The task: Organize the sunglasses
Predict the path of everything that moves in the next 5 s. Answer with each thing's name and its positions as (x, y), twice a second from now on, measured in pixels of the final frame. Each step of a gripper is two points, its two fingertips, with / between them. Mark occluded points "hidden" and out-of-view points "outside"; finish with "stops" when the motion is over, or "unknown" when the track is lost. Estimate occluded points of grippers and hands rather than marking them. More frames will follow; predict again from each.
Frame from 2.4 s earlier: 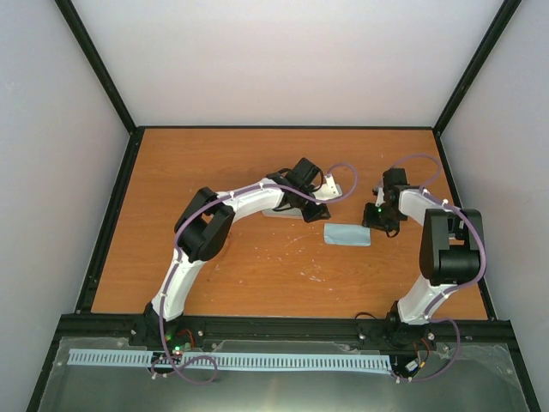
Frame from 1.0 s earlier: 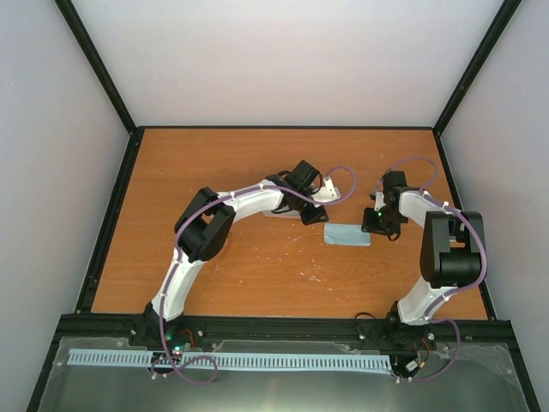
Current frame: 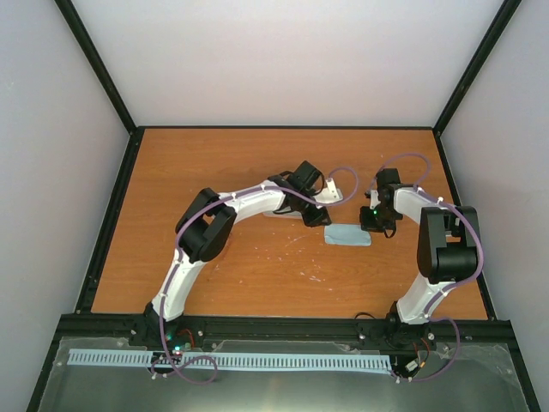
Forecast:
light blue cleaning cloth: (347, 234) (347, 234) (347, 234) (346, 234) (342, 233) (332, 230) (318, 223) (307, 215) (300, 211) (293, 208) (291, 207)
robot's left gripper: (327, 215)/(330, 225) (327, 222)/(330, 231) (327, 224)/(329, 229) (328, 229)/(328, 229) (322, 228)/(322, 228) (311, 225)/(311, 225) (298, 217)/(298, 217) (285, 207)/(285, 207) (276, 203)/(276, 203) (273, 201)/(273, 201) (271, 199)/(271, 199)
robot's right gripper: (366, 229)/(366, 229) (366, 229)/(366, 229) (366, 229)/(366, 229) (365, 229)/(366, 229) (360, 225)/(361, 226) (351, 224)/(352, 224) (338, 215)/(339, 215) (322, 205)/(322, 205) (315, 202)/(315, 201) (310, 200)/(311, 200) (309, 200)/(310, 200)

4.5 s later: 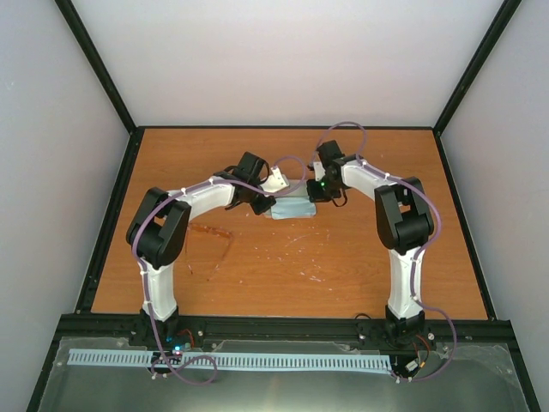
robot's left gripper: (273, 201)/(273, 201) (271, 199)/(271, 199) (270, 198)/(271, 201) (268, 198)/(272, 204) (265, 194)/(274, 208) (207, 176)/(219, 185) (176, 220)/(190, 228) (159, 226)/(176, 231) (157, 219)/(173, 224) (156, 216)/(172, 222) (155, 213)/(172, 219)
robot's right gripper: (310, 200)/(311, 200) (309, 200)/(309, 200) (307, 201)/(309, 201) (305, 196)/(312, 195) (307, 185)/(321, 184) (290, 175)/(305, 168) (213, 219)/(220, 204) (206, 240)/(211, 223) (207, 235)/(211, 224) (208, 233)/(210, 228) (209, 232)/(209, 231)

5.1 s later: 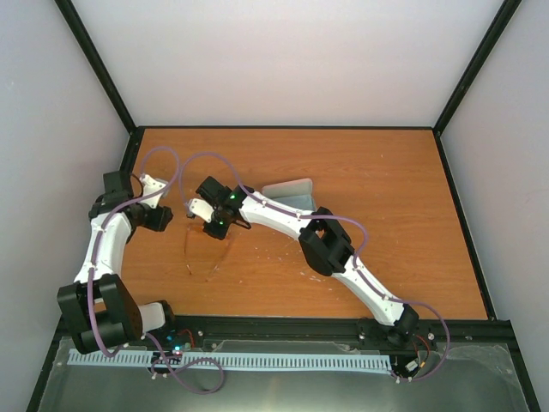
translucent orange sunglasses: (208, 242) (225, 216) (234, 200) (239, 191) (245, 181) (270, 175) (274, 172) (276, 174) (278, 174) (276, 171) (274, 176)
robot's left gripper: (155, 211)/(171, 216) (160, 196)/(172, 201) (199, 146)/(201, 148) (236, 151)/(237, 153) (227, 144)/(234, 151) (237, 142)/(237, 144) (260, 181)/(260, 183) (267, 176)/(267, 178) (267, 178)/(267, 178) (259, 197)/(259, 197) (267, 175)/(267, 175)
robot's right gripper: (209, 231)/(209, 231) (218, 222)/(218, 221) (243, 185)/(244, 185) (236, 180)/(236, 180) (238, 174)/(238, 174) (287, 163)/(288, 164) (278, 162)/(279, 162) (277, 169)/(278, 170) (284, 176)/(285, 176) (278, 160)/(279, 160) (273, 171)/(274, 171)

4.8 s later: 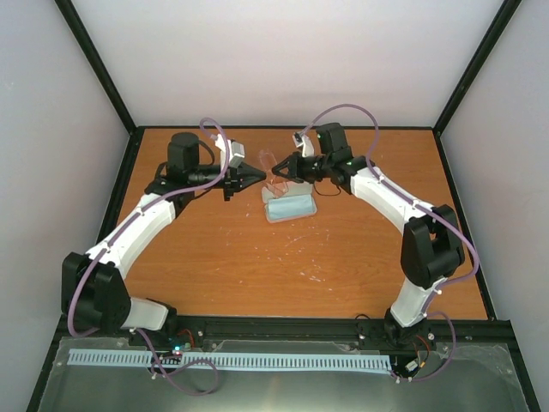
translucent orange sunglasses: (274, 173) (275, 182) (289, 182) (312, 180) (335, 184) (339, 189) (328, 192) (316, 196) (308, 199) (304, 202) (299, 202)
robot's left gripper: (266, 176)/(266, 176) (270, 175)/(270, 175) (265, 156)/(269, 168) (254, 170)/(254, 170) (257, 182)/(257, 182) (268, 194)/(269, 194) (269, 202)/(269, 203) (272, 201)/(272, 201) (277, 206)/(277, 206) (280, 206)/(280, 206) (283, 208)/(283, 208)
robot's right gripper: (273, 170)/(274, 171) (270, 172)/(270, 172) (290, 183)/(290, 183) (316, 173)/(316, 174) (340, 184)/(340, 185) (347, 188)/(348, 189) (344, 193)/(344, 194) (320, 197)/(321, 197) (312, 196)/(312, 196) (305, 203)/(306, 203) (300, 202)/(301, 202)

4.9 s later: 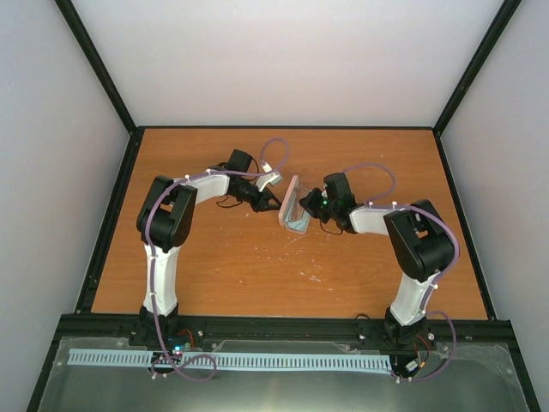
robot's right gripper: (300, 201)/(301, 202) (298, 203)/(299, 203) (301, 204)/(302, 204) (302, 204)/(302, 205) (302, 208)/(305, 210) (300, 201)/(310, 206) (309, 199)/(312, 201) (305, 209)/(306, 209) (302, 232)/(302, 232) stops

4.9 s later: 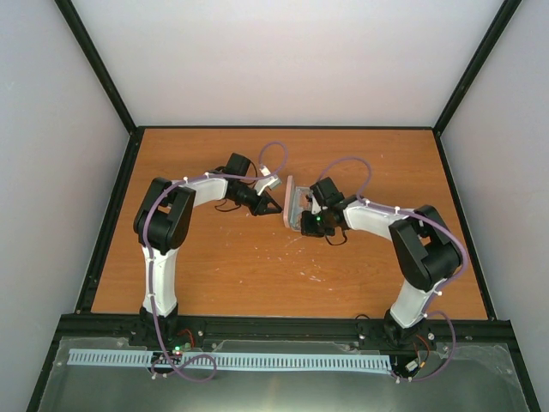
robot's left gripper: (281, 211)/(281, 211) (281, 211)/(281, 211) (279, 211)/(280, 211) (281, 204)/(281, 204) (284, 198)/(284, 198) (287, 200)/(287, 201) (295, 203)/(295, 204) (301, 208)/(302, 209) (262, 142)/(274, 157) (195, 170)/(211, 176) (194, 170)/(212, 178)
robot's right gripper: (302, 231)/(303, 231) (301, 225)/(302, 225) (343, 209)/(343, 209) (329, 199)/(329, 200) (315, 206)/(315, 206) (313, 206)/(313, 207) (312, 206)/(312, 206) (310, 207)/(310, 208) (335, 177)/(351, 184) (357, 188)/(384, 205) (356, 189)/(384, 205)

